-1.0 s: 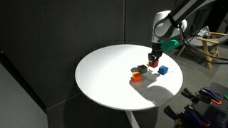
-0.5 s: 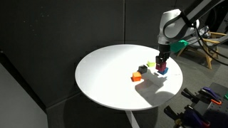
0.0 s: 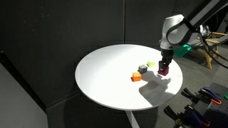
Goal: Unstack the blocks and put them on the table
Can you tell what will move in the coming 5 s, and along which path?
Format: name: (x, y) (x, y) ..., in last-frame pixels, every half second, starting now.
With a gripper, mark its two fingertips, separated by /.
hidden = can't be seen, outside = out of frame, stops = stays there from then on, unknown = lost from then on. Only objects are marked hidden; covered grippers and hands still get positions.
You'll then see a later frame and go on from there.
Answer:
magenta block: (164, 71) (163, 73) (163, 79) stops
gripper: (166, 69)/(163, 72) (165, 71)/(162, 74) (167, 71)/(161, 75) (167, 70)/(161, 75) (169, 69)/(163, 74) (170, 63)/(164, 68) (174, 56)/(166, 60) (179, 50)/(171, 54) (189, 48)/(180, 51) (192, 44)/(183, 47) (192, 44)/(183, 47)

